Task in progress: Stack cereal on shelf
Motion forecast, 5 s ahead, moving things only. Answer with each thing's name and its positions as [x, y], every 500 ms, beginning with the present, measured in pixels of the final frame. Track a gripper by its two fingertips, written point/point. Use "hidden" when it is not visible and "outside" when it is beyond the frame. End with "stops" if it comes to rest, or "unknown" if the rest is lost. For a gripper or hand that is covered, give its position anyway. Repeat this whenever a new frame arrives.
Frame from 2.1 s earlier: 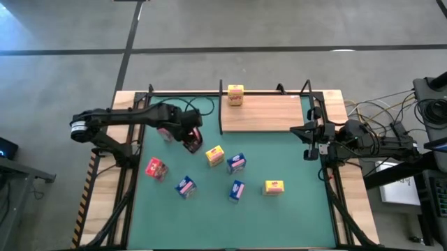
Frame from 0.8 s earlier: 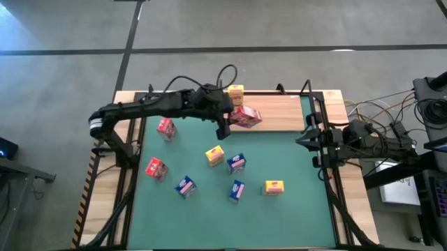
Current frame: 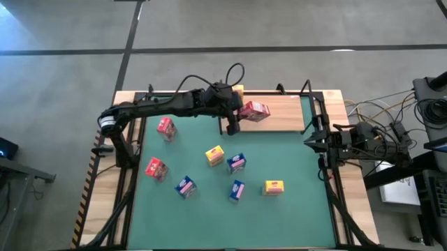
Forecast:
robot's left gripper: [245, 108]/[247, 116] [249, 103]/[250, 110] [250, 107]/[251, 115] [250, 112]/[251, 119] [250, 110]/[252, 118] [250, 106]/[251, 117] [244, 107]/[245, 119] [226, 121]/[227, 133] [205, 121]/[207, 133] [200, 121]/[202, 133] [200, 122]/[202, 134]
robot's right gripper: [297, 143]/[297, 143] [297, 143]/[297, 143] [297, 143]/[297, 143] [297, 143]/[297, 143] [297, 143]/[297, 143] [297, 143]/[297, 143] [292, 132]/[292, 132] [281, 132]/[281, 132] [263, 123]/[263, 122] [261, 105]/[261, 105] [254, 99]/[254, 99]

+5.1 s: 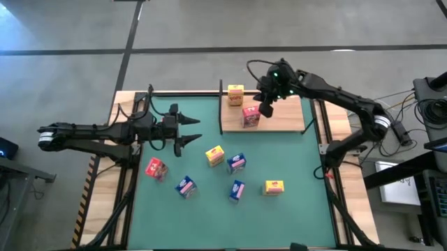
red cereal box: [251, 116] [251, 116] [251, 116] [251, 116] [251, 116] [254, 110] [259, 100] [262, 94] stops
robot's right gripper: [253, 98]/[253, 98] [250, 104]/[251, 98] [252, 113]/[252, 103] [250, 117]/[251, 105] [250, 117]/[250, 108] [253, 112]/[253, 105] [261, 96]/[262, 90] [263, 93]/[264, 86] [261, 96]/[262, 88] [262, 91]/[264, 84] [264, 97]/[265, 93]

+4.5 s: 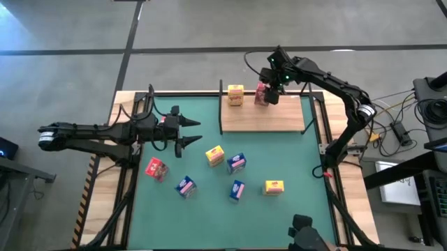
blue cereal box: [236, 164] [236, 164] [236, 164] [236, 164] [236, 164] [236, 164] [236, 164] [236, 164] [236, 164] [245, 154] [249, 150]
robot's right gripper: [262, 91]/[264, 84] [264, 97]/[265, 93] [270, 93]/[270, 93] [269, 95]/[269, 95] [251, 124]/[251, 124] [242, 150]/[242, 149] [240, 162]/[238, 151] [239, 167]/[237, 154] [239, 165]/[237, 156] [243, 158]/[242, 149] [248, 145]/[249, 137]

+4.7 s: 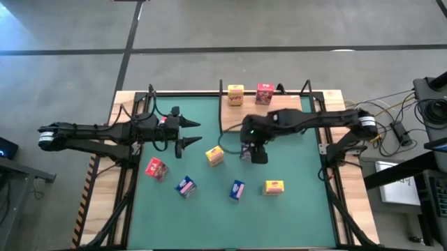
blue cereal box: [249, 150] [249, 151] [249, 151] [249, 152] [252, 148] [255, 143] [262, 130] [276, 109] [285, 99] stops
robot's right gripper: [247, 149]/[247, 140] [248, 149]/[249, 140] [248, 156]/[249, 142] [248, 155]/[249, 145] [248, 154]/[248, 146] [251, 153]/[251, 146] [264, 131]/[265, 124] [280, 111]/[281, 105] [285, 100]/[286, 93] stops

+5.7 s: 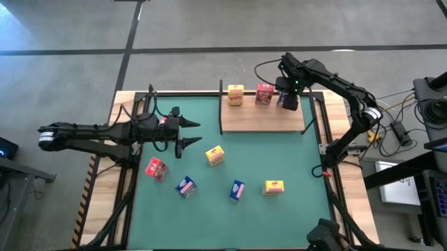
robot's right gripper: [287, 99]/[288, 92] [286, 97]/[289, 88] [287, 98]/[291, 90] [280, 102]/[281, 101] [288, 104]/[288, 104] [290, 100]/[290, 100] [293, 100]/[293, 100] [287, 104]/[287, 104] [285, 101]/[285, 101] stops

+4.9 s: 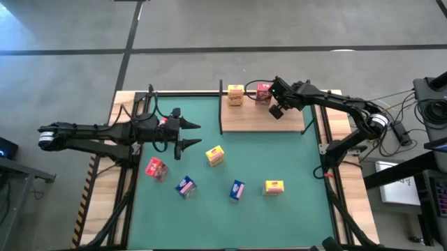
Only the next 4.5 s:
robot's left gripper: [201, 127]/[202, 139] [201, 128]/[202, 139] [201, 128]/[202, 139] [205, 130]/[206, 141] [210, 133]/[212, 142] [213, 147]/[214, 157] [215, 147]/[217, 157] [214, 150]/[216, 160] stops
robot's right gripper: [284, 100]/[284, 100] [286, 100]/[286, 100] [277, 105]/[277, 105] [260, 120]/[260, 120] [265, 133]/[265, 133] [272, 138]/[272, 137] stops

